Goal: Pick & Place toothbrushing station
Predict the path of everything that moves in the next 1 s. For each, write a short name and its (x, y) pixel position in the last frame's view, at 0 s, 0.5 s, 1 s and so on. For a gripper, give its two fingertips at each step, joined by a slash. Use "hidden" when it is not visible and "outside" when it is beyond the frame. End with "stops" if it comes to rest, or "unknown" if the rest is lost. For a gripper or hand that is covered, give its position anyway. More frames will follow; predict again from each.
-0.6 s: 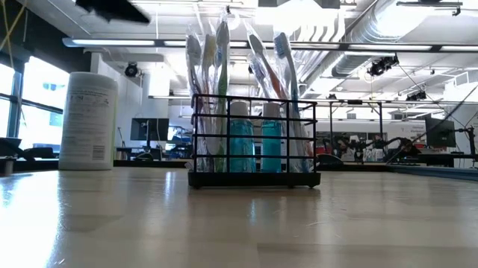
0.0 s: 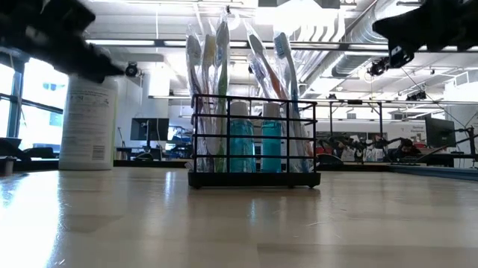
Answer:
robot's left gripper: (126, 66)/(126, 66) (109, 84)/(109, 84) (105, 78)/(105, 78)
robot's right gripper: (372, 24)/(371, 24) (367, 55)/(367, 55) (370, 78)/(369, 78)

